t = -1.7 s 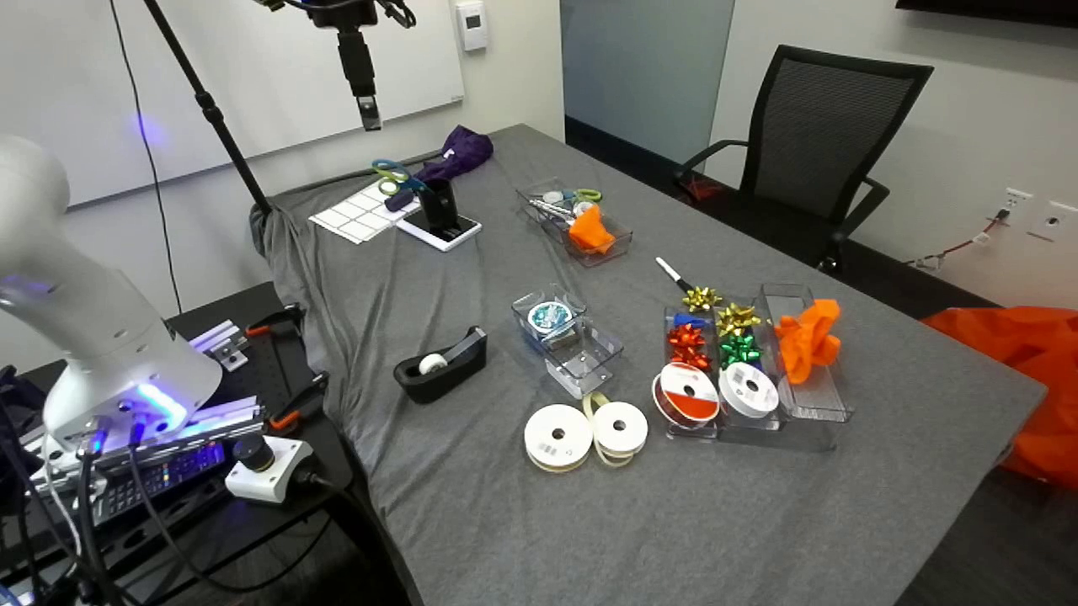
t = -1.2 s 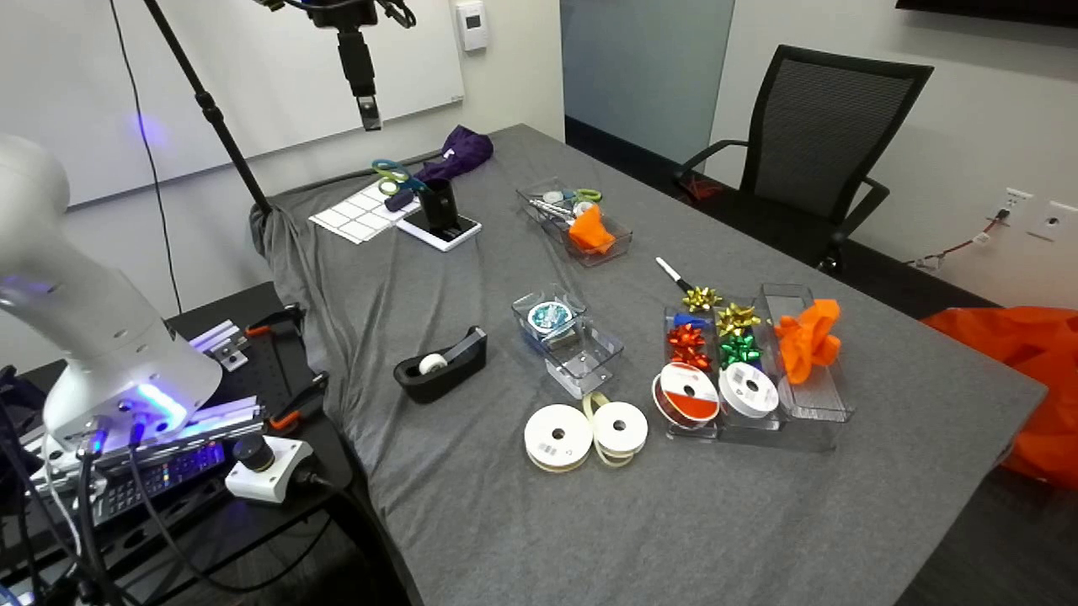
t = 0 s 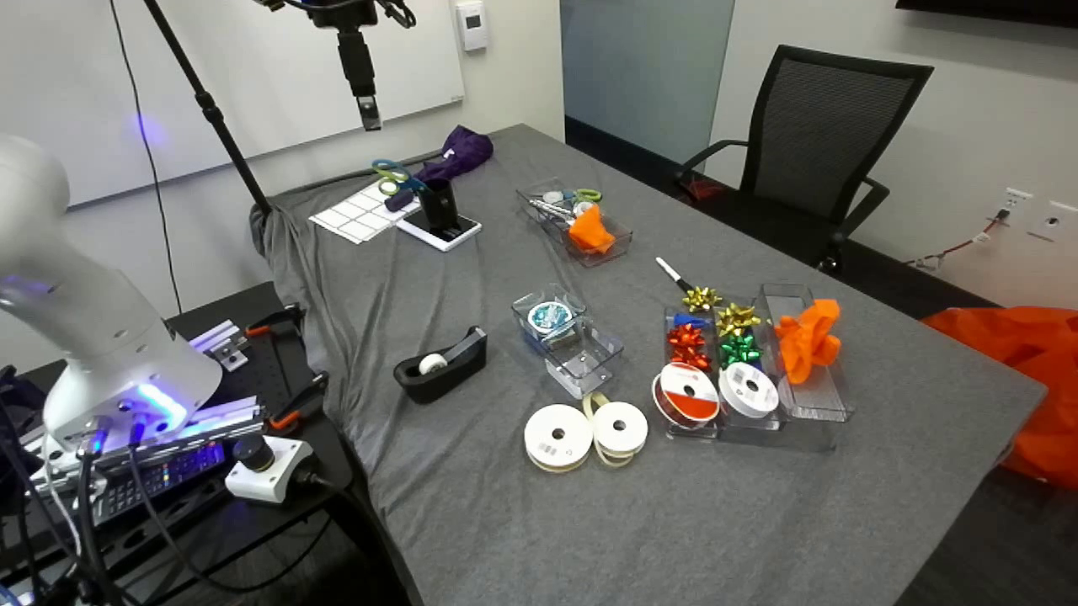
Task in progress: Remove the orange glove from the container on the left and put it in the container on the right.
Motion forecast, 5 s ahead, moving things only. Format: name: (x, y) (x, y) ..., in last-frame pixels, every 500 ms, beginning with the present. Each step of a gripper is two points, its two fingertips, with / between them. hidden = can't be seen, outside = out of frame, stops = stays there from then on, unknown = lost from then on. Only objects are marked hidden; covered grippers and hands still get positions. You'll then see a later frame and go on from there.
gripper: (376, 126)/(373, 120) (376, 126)/(372, 120) (376, 126)/(373, 120) (392, 126)/(389, 119) (462, 128)/(455, 126) (549, 125)/(527, 128) (558, 126)/(537, 127) (581, 144)/(557, 132) (601, 178)/(575, 153) (602, 203)/(576, 175) (605, 208)/(580, 180)

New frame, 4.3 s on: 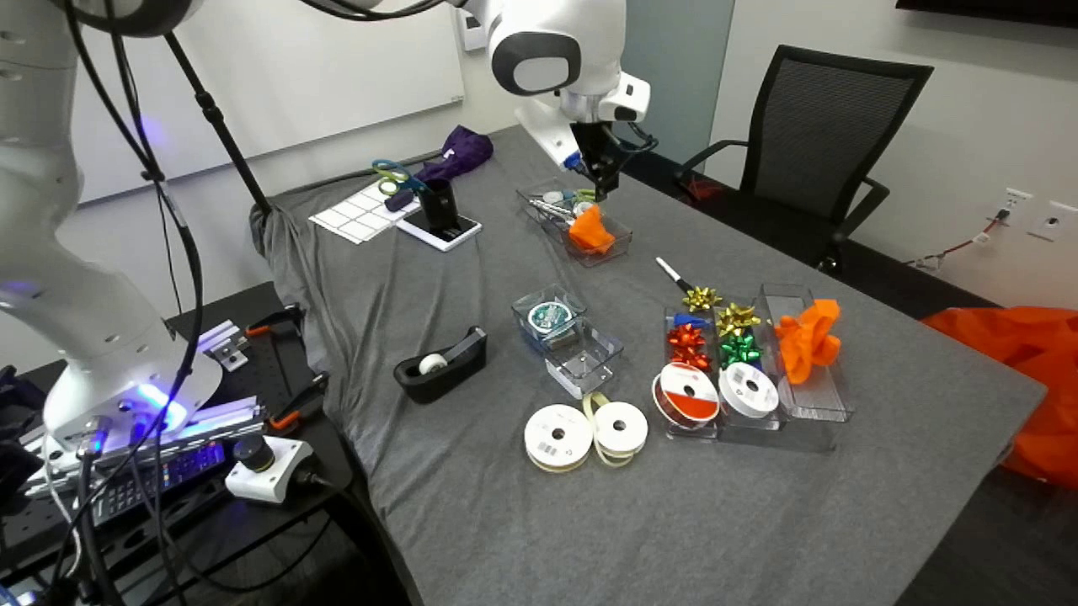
orange glove: (591, 232) (591, 232) (591, 232) (591, 233) (591, 235) (592, 238) (595, 235) (606, 218) (621, 205) (642, 203) (665, 204)
gripper: (601, 199)/(575, 171) (605, 202)/(579, 175) (604, 225)/(579, 199) (605, 240)/(579, 216) (600, 244)/(575, 220) (595, 243)/(582, 231) (590, 233)/(590, 232) (605, 199)/(604, 198) (618, 183)/(617, 182) (636, 186)/(636, 185) (636, 186)/(636, 186)

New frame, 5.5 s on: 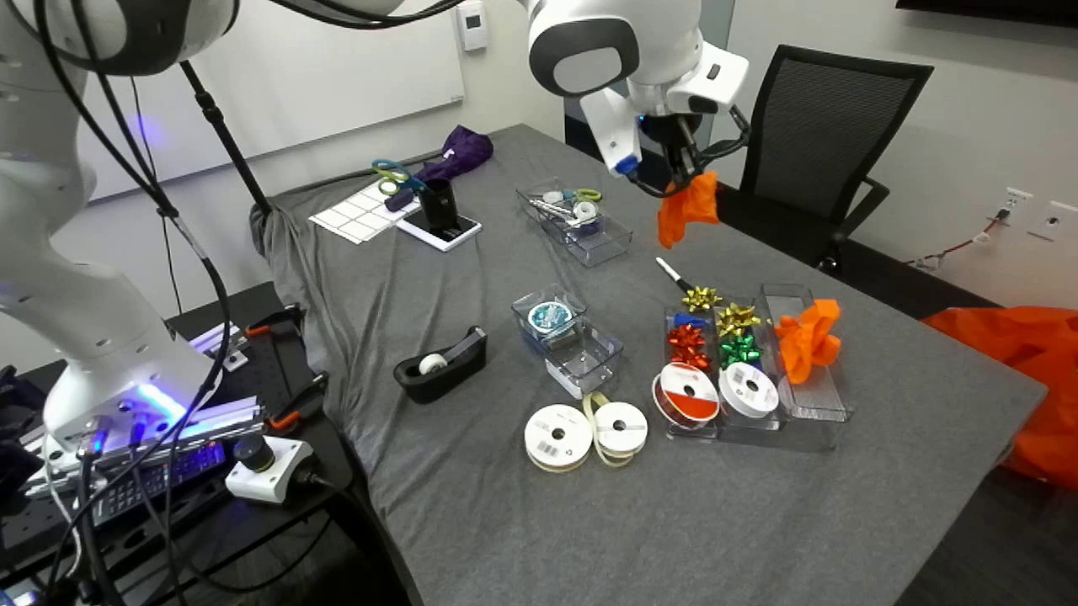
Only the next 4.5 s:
orange glove: (687, 205) (724, 263) (755, 278) (784, 272) (821, 313) (836, 353) (829, 366) (817, 370) stops
gripper: (684, 186)/(684, 185) (731, 239)/(731, 238) (734, 256)/(733, 255) (766, 242)/(766, 241) (819, 283)/(819, 282) (835, 324)/(835, 323) (816, 349)/(817, 348) (802, 353)/(804, 348) (793, 361)/(807, 324) (787, 340)/(800, 284)

